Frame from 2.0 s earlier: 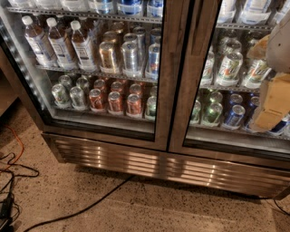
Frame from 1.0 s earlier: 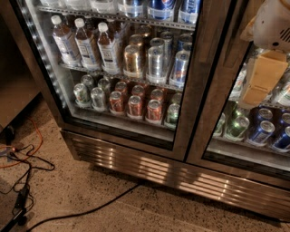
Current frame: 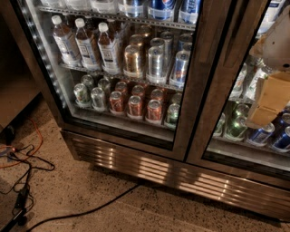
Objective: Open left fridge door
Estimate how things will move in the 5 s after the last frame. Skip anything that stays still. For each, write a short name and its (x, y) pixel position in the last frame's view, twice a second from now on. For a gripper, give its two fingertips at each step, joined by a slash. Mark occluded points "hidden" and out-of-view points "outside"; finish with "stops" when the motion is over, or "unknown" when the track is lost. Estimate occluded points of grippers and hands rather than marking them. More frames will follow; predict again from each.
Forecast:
steel-framed glass fridge door: (124, 68) (124, 68) (124, 68) (124, 68) (124, 68) (124, 68) (124, 68) (124, 68) (124, 68) (127, 68) (135, 68)
robot gripper: (251, 51)/(249, 125) (256, 53)/(258, 123) (268, 60)/(278, 121) (252, 60)/(266, 123) (236, 59)/(255, 125) (225, 59)/(248, 126) (223, 59)/(248, 126) (217, 58)/(240, 123) (221, 55)/(239, 123) (227, 49)/(238, 122) (230, 43)/(240, 117)

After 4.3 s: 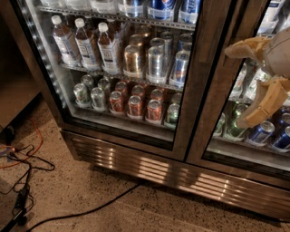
steel-framed glass fridge door: (124, 68) (133, 68) (141, 69) (147, 69) stops
robot gripper: (226, 52)/(237, 124) (229, 45)/(239, 119) (231, 38)/(241, 114) (233, 34)/(242, 111) (234, 35)/(242, 111) (242, 38)/(249, 110) (247, 39)/(253, 109) (252, 39)/(256, 111) (265, 39)/(264, 118) (267, 37)/(258, 118) (271, 38)/(249, 121)

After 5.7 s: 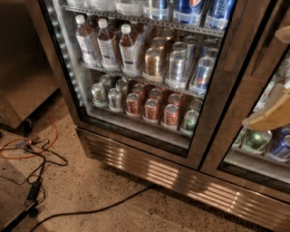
robot gripper: (276, 35)/(243, 123) (261, 16)/(234, 109) (259, 5)/(230, 96) (264, 0)/(230, 86) (255, 4)/(225, 95) (243, 11)/(219, 106) (238, 19)/(216, 112) (258, 19)/(230, 103) (265, 22)/(238, 96) (264, 22)/(237, 95) (261, 20)/(233, 93)

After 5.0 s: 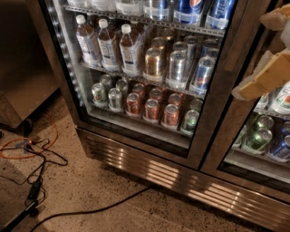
robot gripper: (261, 20)/(233, 93) (261, 16)/(231, 92) (261, 5)/(226, 87) (262, 5)/(226, 89) (261, 11)/(229, 91) (259, 17)/(233, 94) (258, 16)/(232, 96) (257, 17)/(227, 103) (256, 20)/(227, 92) (255, 23)/(230, 75) (254, 26)/(237, 58)

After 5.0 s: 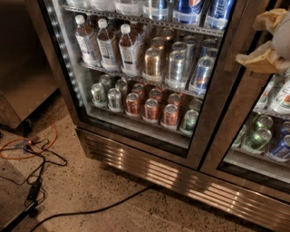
robot gripper: (254, 26)/(237, 58) (252, 29)/(237, 57) (251, 30)/(238, 56) (250, 31)/(238, 55) (249, 33)/(237, 53) (249, 34)/(239, 53) (243, 43)/(238, 55) (236, 53)/(236, 58) (236, 54)/(234, 65) (240, 45)/(233, 76) (254, 15)/(236, 96)

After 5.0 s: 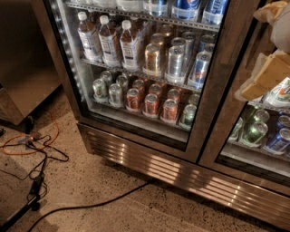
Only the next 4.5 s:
steel-framed glass fridge door: (146, 65) (146, 65) (146, 65) (146, 65) (146, 65) (166, 70) (166, 70) (166, 70) (166, 70) (165, 73)
robot gripper: (254, 15)/(236, 96) (254, 16)/(237, 95) (253, 21)/(242, 94) (252, 22)/(242, 94) (249, 26)/(244, 94) (256, 31)/(247, 92) (258, 31)/(244, 90) (258, 33)/(244, 72) (257, 35)/(249, 55) (252, 42)/(249, 52)

